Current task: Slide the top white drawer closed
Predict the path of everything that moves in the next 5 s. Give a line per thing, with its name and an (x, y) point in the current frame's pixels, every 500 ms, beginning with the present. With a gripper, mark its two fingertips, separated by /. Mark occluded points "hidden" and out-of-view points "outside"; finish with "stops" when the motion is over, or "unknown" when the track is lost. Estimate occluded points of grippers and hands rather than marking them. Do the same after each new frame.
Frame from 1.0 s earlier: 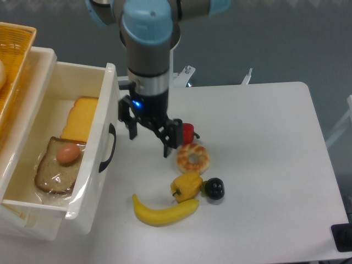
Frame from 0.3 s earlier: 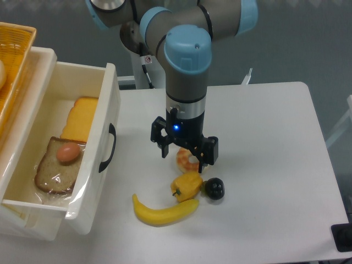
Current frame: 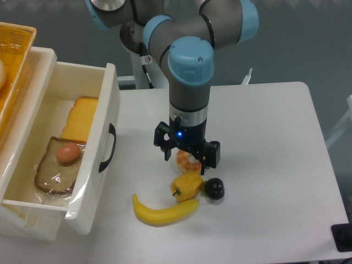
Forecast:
white drawer with black handle: (65, 145) (65, 145) (65, 145) (65, 145) (65, 145) (65, 145) (65, 145) (63, 145) (60, 144) (55, 143) (51, 142)
brown egg: (68, 153) (68, 153) (68, 153) (68, 153) (68, 153) (68, 153) (68, 153) (66, 152) (59, 150) (46, 146) hidden
wrapped brown bread slice: (59, 166) (59, 166) (59, 166) (59, 166) (59, 166) (59, 166) (58, 166) (56, 166) (50, 165) (38, 164) hidden
yellow toast slice: (81, 119) (81, 119) (81, 119) (81, 119) (81, 119) (81, 119) (81, 119) (79, 119) (73, 118) (62, 117) hidden
gripper: (202, 172)/(169, 159) (198, 172)/(165, 161) (189, 173)/(155, 170) (174, 169)/(142, 166) (165, 170)/(134, 166) (160, 168)/(130, 164) (154, 167)/(123, 162) (152, 167)/(122, 161) (145, 167)/(114, 160) (133, 167)/(102, 158) (122, 167)/(90, 156)

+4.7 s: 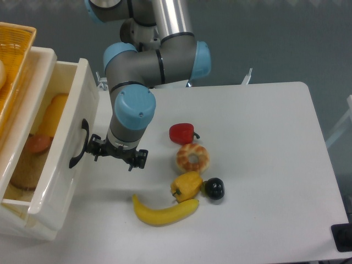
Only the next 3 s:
white drawer with black handle: (53, 143) (49, 142) (45, 141) (42, 140) stops
gripper: (129, 167)/(98, 158) (118, 167)/(86, 156) (111, 167)/(80, 156) (108, 168)/(77, 156) (107, 168)/(76, 156) (125, 177)/(96, 160) (178, 177)/(150, 159)

